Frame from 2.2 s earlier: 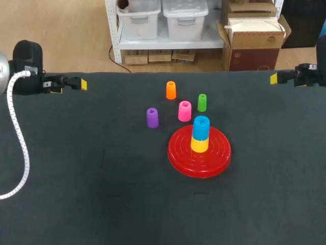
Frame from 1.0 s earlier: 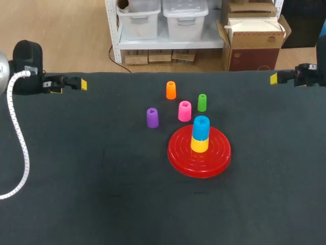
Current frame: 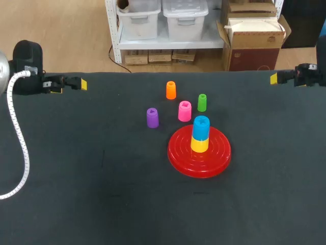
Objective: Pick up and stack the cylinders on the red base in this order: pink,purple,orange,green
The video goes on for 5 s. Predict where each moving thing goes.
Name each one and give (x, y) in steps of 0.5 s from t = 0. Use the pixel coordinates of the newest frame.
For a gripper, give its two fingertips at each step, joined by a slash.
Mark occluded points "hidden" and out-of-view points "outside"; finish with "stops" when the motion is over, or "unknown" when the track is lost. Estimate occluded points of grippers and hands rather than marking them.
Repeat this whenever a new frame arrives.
robot's left gripper: (62, 90)/(85, 87) (62, 90)/(85, 87) (76, 81)/(99, 88) (99, 89)/(115, 108) (99, 94)/(107, 116) (96, 99)/(103, 120) (99, 102)/(105, 126) stops
robot's right gripper: (273, 82)/(295, 84) (273, 82)/(295, 84) (273, 82)/(295, 84) (273, 82)/(295, 84) (273, 82)/(295, 84) (273, 82)/(295, 84) (273, 82)/(295, 84) (273, 82)/(295, 84) (273, 82)/(295, 84) (268, 83)/(290, 82) (215, 89)/(235, 77)

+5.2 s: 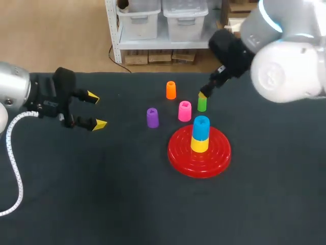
pink cylinder: (185, 111) (185, 111) (185, 111) (185, 111) (185, 111) (185, 112) (186, 110) (199, 105) (208, 110) (205, 114) (202, 117)
robot's right gripper: (203, 98)/(220, 83) (188, 112)/(199, 96) (184, 114)/(194, 99) (181, 113)/(192, 99) (182, 114)/(194, 100) (182, 112)/(190, 103) (183, 106)/(188, 100) (198, 89)/(201, 81) (210, 108)/(213, 99) (206, 112)/(208, 103) (203, 114)/(204, 106)

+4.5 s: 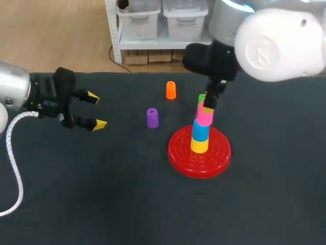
purple cylinder: (152, 118) (152, 118) (152, 118) (152, 118) (152, 118) (152, 118) (152, 118) (152, 118) (153, 116) (159, 105) (190, 82)
robot's right gripper: (206, 112)/(208, 103) (203, 114)/(204, 106) (199, 118)/(202, 108) (196, 117)/(202, 97) (178, 118)/(180, 96) (160, 128)/(161, 108) (155, 126)/(156, 108) (151, 121)/(152, 105) (154, 119)/(155, 111) (158, 104)/(158, 97) (194, 76)/(195, 70)

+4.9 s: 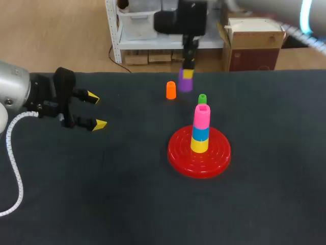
purple cylinder: (185, 80) (208, 90) (207, 96) (206, 102) stops
robot's right gripper: (188, 77)/(189, 71) (210, 88)/(211, 82) (208, 98)/(208, 91) (207, 102)/(207, 94) (208, 107)/(208, 99) (205, 106)/(206, 94) (215, 95)/(212, 81) (184, 97)/(186, 82) (176, 101)/(180, 86) (168, 96)/(175, 79) (169, 92)/(174, 76)

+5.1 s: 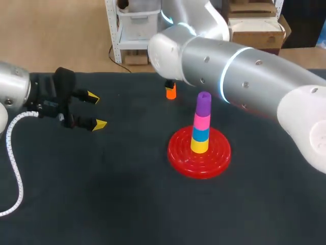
orange cylinder: (171, 90) (173, 85) (191, 70) (206, 70) (212, 77) (210, 83) (207, 88) (206, 90) stops
robot's right gripper: (170, 90)/(175, 77) (173, 83)/(175, 78) (187, 69)/(187, 65) (213, 60)/(213, 57) (214, 74)/(214, 70) (215, 74)/(214, 69) (208, 83)/(207, 76) (207, 90)/(206, 82) (218, 67)/(222, 49) (234, 82)/(236, 63) (230, 101)/(229, 80)

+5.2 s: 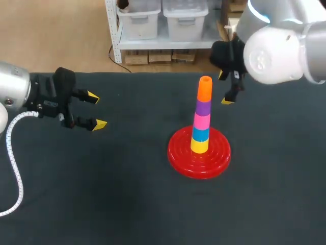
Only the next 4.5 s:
green cylinder: hidden hidden hidden hidden hidden (223, 55) (226, 66) (230, 81) (227, 80) (223, 73)
robot's right gripper: (224, 103)/(222, 80) (216, 105)/(212, 85) (211, 102)/(205, 84) (205, 104)/(200, 87) (203, 99)/(201, 94) (221, 62)/(219, 57) (240, 50)/(235, 44) (235, 78)/(228, 71) (232, 77)/(225, 69) (231, 70)/(223, 62)

